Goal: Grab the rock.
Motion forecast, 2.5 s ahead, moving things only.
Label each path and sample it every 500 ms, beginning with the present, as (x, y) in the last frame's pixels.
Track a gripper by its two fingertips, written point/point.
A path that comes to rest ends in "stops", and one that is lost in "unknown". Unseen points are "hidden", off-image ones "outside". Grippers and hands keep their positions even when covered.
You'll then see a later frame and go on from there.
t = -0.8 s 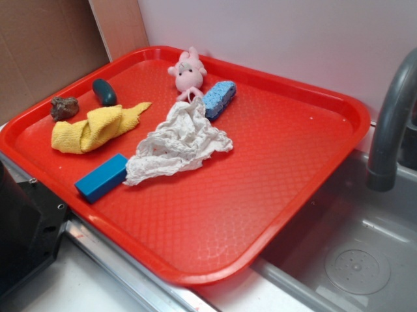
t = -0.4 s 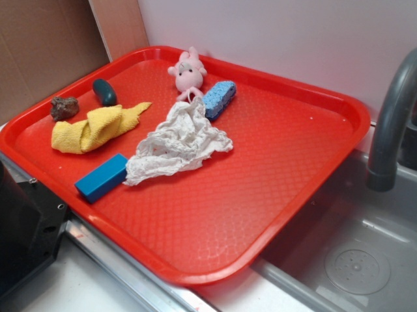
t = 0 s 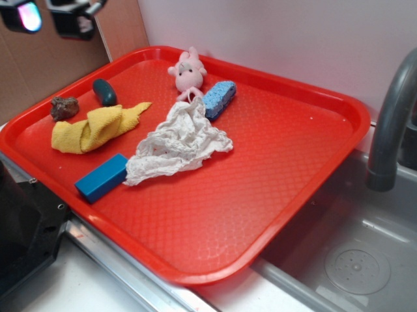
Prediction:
robot's right gripper: (31, 35)/(77, 42) (31, 75)/(83, 70) (32, 73)/(83, 68) (38, 100)/(85, 89) (38, 122)/(84, 112) (44, 117)/(87, 108)

